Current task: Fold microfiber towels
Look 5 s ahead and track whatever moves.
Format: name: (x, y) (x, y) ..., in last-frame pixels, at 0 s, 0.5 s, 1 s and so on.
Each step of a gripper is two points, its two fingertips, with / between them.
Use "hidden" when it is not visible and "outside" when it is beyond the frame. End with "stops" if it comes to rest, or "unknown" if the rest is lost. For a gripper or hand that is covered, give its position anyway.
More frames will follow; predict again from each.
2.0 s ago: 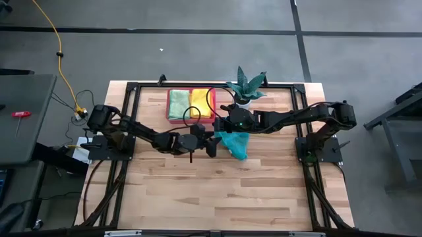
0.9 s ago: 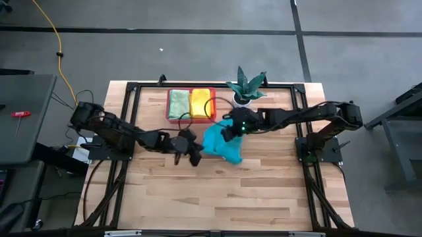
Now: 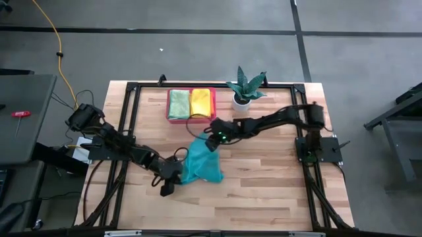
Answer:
teal microfiber towel: (201, 162) (201, 163) (203, 164) (206, 153) (205, 134) (206, 114) (207, 124) (207, 141) (202, 151) (202, 159) (205, 163)
robot's left gripper: (180, 184)/(180, 184) (182, 182)/(182, 182) (183, 182)/(183, 182) (187, 163)/(187, 163) (183, 134)/(183, 134) (176, 107)/(176, 107) (174, 116)/(174, 116) (179, 143)/(179, 143) (171, 165)/(171, 165) (171, 176)/(171, 176) (166, 183)/(166, 185)
robot's right gripper: (208, 141)/(213, 137) (203, 135)/(207, 132) (209, 138)/(209, 138) (218, 129)/(218, 129) (234, 116)/(234, 116) (239, 105)/(239, 105) (241, 113)/(241, 113) (241, 140)/(241, 140) (237, 160)/(237, 160) (237, 176)/(237, 176) (237, 182)/(238, 180)

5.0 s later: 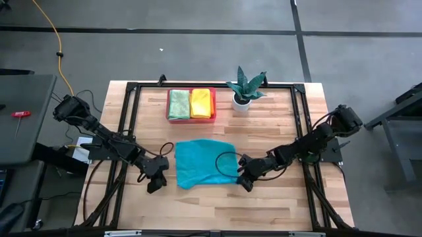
teal microfiber towel: (205, 163) (206, 163) (206, 163) (206, 163) (207, 163) (207, 162) (208, 162) (208, 162) (209, 164) (211, 164) (215, 161)
robot's left gripper: (166, 183)/(166, 185) (172, 176)/(172, 181) (179, 161)/(179, 166) (181, 156)/(181, 161) (186, 158)/(186, 158) (187, 162)/(187, 162) (190, 156)/(190, 156) (190, 157)/(190, 157) (190, 158)/(190, 158) (190, 163)/(190, 163) (194, 167)/(194, 167)
robot's right gripper: (237, 183)/(238, 181) (235, 187)/(236, 179) (230, 168)/(233, 160) (228, 165)/(231, 158) (214, 166)/(215, 166) (206, 162)/(206, 162) (208, 166)/(208, 166) (210, 179)/(210, 179) (218, 199)/(218, 199) (222, 171)/(222, 171) (225, 153)/(225, 153)

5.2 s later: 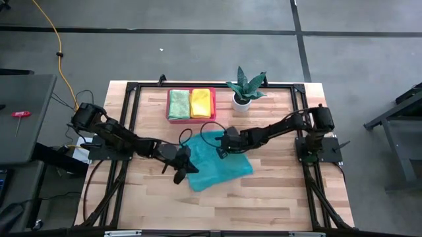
teal microfiber towel: (216, 160) (218, 157) (218, 157) (217, 159) (215, 162) (209, 167) (208, 167) (208, 167) (208, 167) (208, 168) (205, 173)
robot's left gripper: (198, 172)/(198, 172) (197, 165)/(197, 165) (197, 173)/(197, 173) (202, 184)/(202, 184) (191, 190)/(191, 190) (181, 192)/(181, 192) (176, 176)/(176, 176) (183, 169)/(183, 169) (189, 165)/(189, 165) (192, 172)/(192, 172) (191, 175)/(191, 175)
robot's right gripper: (226, 147)/(226, 147) (228, 141)/(228, 141) (242, 161)/(242, 161) (249, 169)/(249, 169) (247, 182)/(247, 182) (245, 185)/(245, 185) (244, 169)/(244, 169) (250, 161)/(250, 161) (241, 152)/(241, 152) (234, 145)/(234, 145) (228, 157)/(228, 157)

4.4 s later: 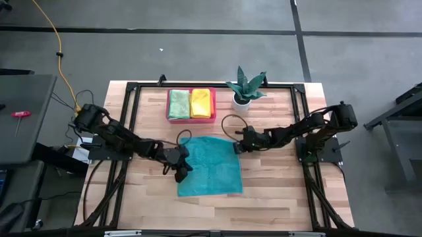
teal microfiber towel: (208, 167) (206, 171) (204, 176) (201, 181) stops
robot's left gripper: (192, 170)/(192, 170) (191, 175)/(191, 175) (186, 181)/(186, 181) (181, 186)/(181, 186) (205, 176)/(205, 176) (214, 182)/(214, 182) (213, 182)/(213, 182) (208, 186)/(208, 186) stops
robot's right gripper: (236, 148)/(236, 148) (227, 150)/(227, 150) (235, 171)/(235, 171) (239, 171)/(239, 171) (237, 160)/(237, 160) (234, 163)/(234, 163) (219, 169)/(219, 169) (238, 168)/(238, 168) (231, 169)/(231, 169) (222, 153)/(222, 153) (236, 163)/(236, 163)

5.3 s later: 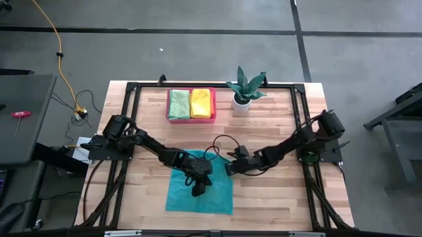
robot's left gripper: (210, 184)/(210, 184) (210, 184)/(210, 184) (210, 184)/(210, 184) (211, 184)/(211, 184) (213, 180)/(213, 180) (213, 182)/(213, 182) (213, 182)/(213, 182) (214, 182)/(214, 182) (227, 184)/(227, 184) (225, 177)/(225, 177) (211, 180)/(211, 180)
robot's right gripper: (229, 167)/(229, 167) (216, 161)/(216, 161) (214, 166)/(214, 166) (221, 163)/(221, 163) (224, 169)/(224, 169) (220, 162)/(220, 162) (212, 145)/(212, 145) (242, 147)/(242, 147) (250, 152)/(250, 152) (248, 154)/(248, 154) (240, 168)/(240, 168)

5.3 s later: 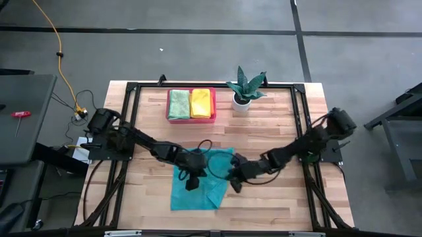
robot's left gripper: (207, 177)/(207, 177) (203, 176)/(203, 176) (201, 177)/(201, 177) (201, 176)/(201, 176) (200, 176)/(200, 176) (198, 161)/(198, 161) (187, 142)/(187, 142) (183, 145)/(185, 148) (185, 148)/(186, 149) stops
robot's right gripper: (226, 179)/(226, 179) (212, 175)/(212, 175) (223, 185)/(223, 185) (239, 197)/(239, 197) (262, 195)/(262, 195) (251, 171)/(251, 171) (246, 158)/(246, 158) (244, 152)/(247, 150) (244, 151)/(247, 149) (239, 153)/(243, 153) (235, 158)/(239, 157)

